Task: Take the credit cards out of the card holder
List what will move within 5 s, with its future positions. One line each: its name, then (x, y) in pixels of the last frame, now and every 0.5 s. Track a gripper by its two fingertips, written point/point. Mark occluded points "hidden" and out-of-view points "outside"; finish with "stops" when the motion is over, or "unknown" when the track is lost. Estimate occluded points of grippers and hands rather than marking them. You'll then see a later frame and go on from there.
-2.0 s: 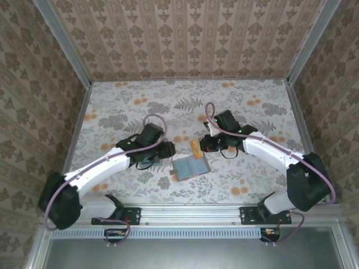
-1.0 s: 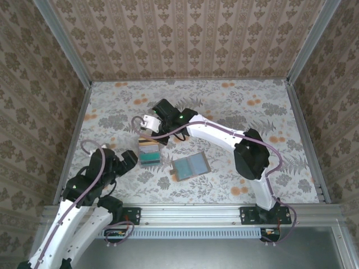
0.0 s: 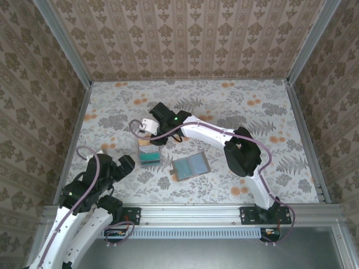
robot's left gripper: (113, 173)/(130, 161) (129, 167)/(144, 157) (158, 165)/(169, 161) (173, 163)/(178, 161) (174, 166)/(178, 165) (173, 167)/(177, 166) (176, 167)/(180, 165) (182, 164)/(188, 162) (192, 158)/(200, 157) (177, 163)/(178, 163) (173, 168)/(173, 168)
robot's right gripper: (153, 141)/(154, 136) (173, 130)/(177, 126) (205, 154)/(209, 153) (206, 163)/(211, 163) (204, 165)/(209, 165) (204, 165)/(209, 165) (204, 165)/(208, 165) (204, 165)/(208, 165) (204, 161)/(209, 161) (201, 156)/(205, 156) (190, 165)/(193, 165)

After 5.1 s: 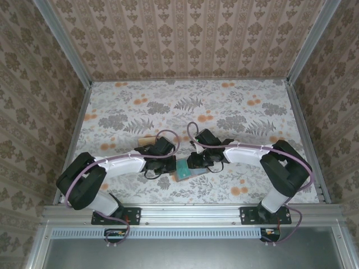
teal credit card: (182, 169) (183, 169) (183, 168) (184, 168) (185, 168) (186, 167) (191, 166) (197, 162) (194, 152) (175, 140) (154, 139)
robot's left gripper: (173, 168)/(173, 168) (174, 169)/(174, 169) (174, 169)/(174, 169) (174, 168)/(174, 168) (174, 168)/(174, 168) (174, 169)/(174, 169) (174, 169)/(174, 169) (174, 169)/(174, 169) (170, 158)/(176, 157) (129, 153)/(147, 144) (113, 168)/(131, 157)
robot's right gripper: (188, 166)/(192, 166) (186, 167)/(190, 167) (187, 168)/(187, 168) (191, 167)/(191, 167) (189, 166)/(191, 167) (189, 167)/(190, 167) (196, 164)/(196, 164) (202, 160)/(203, 160) (201, 150)/(202, 150) (176, 137)/(176, 137) (156, 135)/(156, 135)

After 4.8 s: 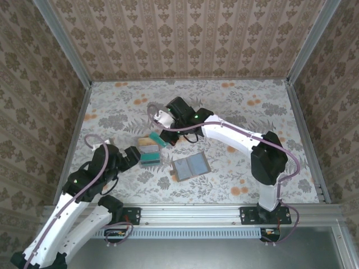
teal credit card: (158, 140) (149, 137) (149, 142) (148, 141) (146, 134) (148, 149) (149, 154) (149, 158) (149, 159) (149, 159) hidden
robot's left gripper: (117, 162)/(135, 152) (111, 171)/(129, 160) (109, 174)/(128, 162) (110, 174)/(128, 162) (110, 174)/(128, 162) (108, 174)/(126, 162) (108, 174)/(126, 162) (108, 174)/(126, 163) (117, 169)/(135, 158) (147, 160)/(159, 155) (169, 164)/(175, 163)
robot's right gripper: (162, 137)/(162, 137) (151, 135)/(151, 135) (152, 140)/(152, 140) (152, 140)/(152, 140) (150, 136)/(150, 135) (150, 148)/(151, 148) (153, 153)/(153, 152) (153, 154)/(155, 150) (169, 139)/(172, 135) (199, 150)/(203, 149) (204, 163)/(207, 162)

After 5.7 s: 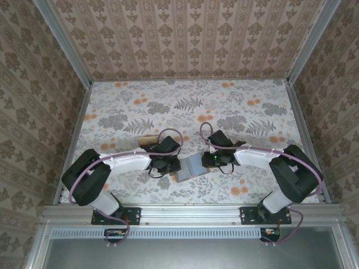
robot's left gripper: (175, 169)/(178, 168) (176, 168)/(182, 166) (180, 165)/(186, 164) (179, 164)/(185, 163) (172, 167)/(179, 166) (172, 169)/(179, 168) (175, 168)/(181, 167) (175, 168)/(184, 167) (171, 167)/(180, 166) stops

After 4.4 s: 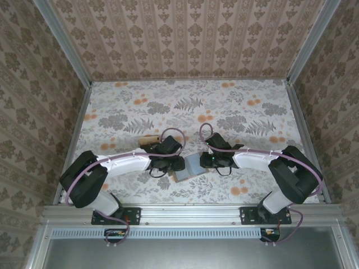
robot's left gripper: (174, 167)/(182, 166) (173, 169)/(180, 168) (173, 169)/(181, 168) (179, 166)/(187, 165) (181, 165)/(189, 164) (172, 167)/(180, 164) (168, 171)/(175, 169) (171, 169)/(178, 167) (177, 167)/(184, 165) (189, 159)/(196, 157) (188, 159)/(195, 158)
robot's right gripper: (201, 163)/(205, 163) (201, 163)/(205, 163) (201, 163)/(205, 163) (201, 163)/(205, 163) (201, 163)/(205, 163) (199, 168)/(202, 168) (198, 168)/(201, 168) (198, 168)/(201, 168) (198, 168)/(201, 168) (202, 168)/(205, 168) (207, 162)/(212, 162)

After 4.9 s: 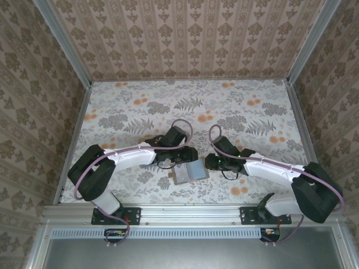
white patterned credit card: (181, 173) (181, 173) (181, 173) (181, 173) (182, 172) (184, 171) (184, 171) (188, 169) (199, 165) (183, 157) (166, 150)
robot's left gripper: (190, 159)/(196, 158) (177, 164)/(178, 164) (174, 170)/(175, 170) (174, 171)/(175, 170) (174, 170)/(174, 170) (174, 170)/(174, 170) (174, 171)/(174, 171) (174, 171)/(174, 171) (173, 170)/(173, 170) (160, 151)/(169, 148) (121, 158)/(138, 147)
robot's right gripper: (207, 163)/(212, 164) (197, 164)/(201, 164) (186, 172)/(189, 172) (186, 172)/(189, 172) (188, 172)/(188, 172) (190, 171)/(191, 171) (187, 171)/(189, 172) (193, 169)/(193, 169) (202, 163)/(203, 164) (197, 148)/(197, 148) (168, 142)/(168, 142)

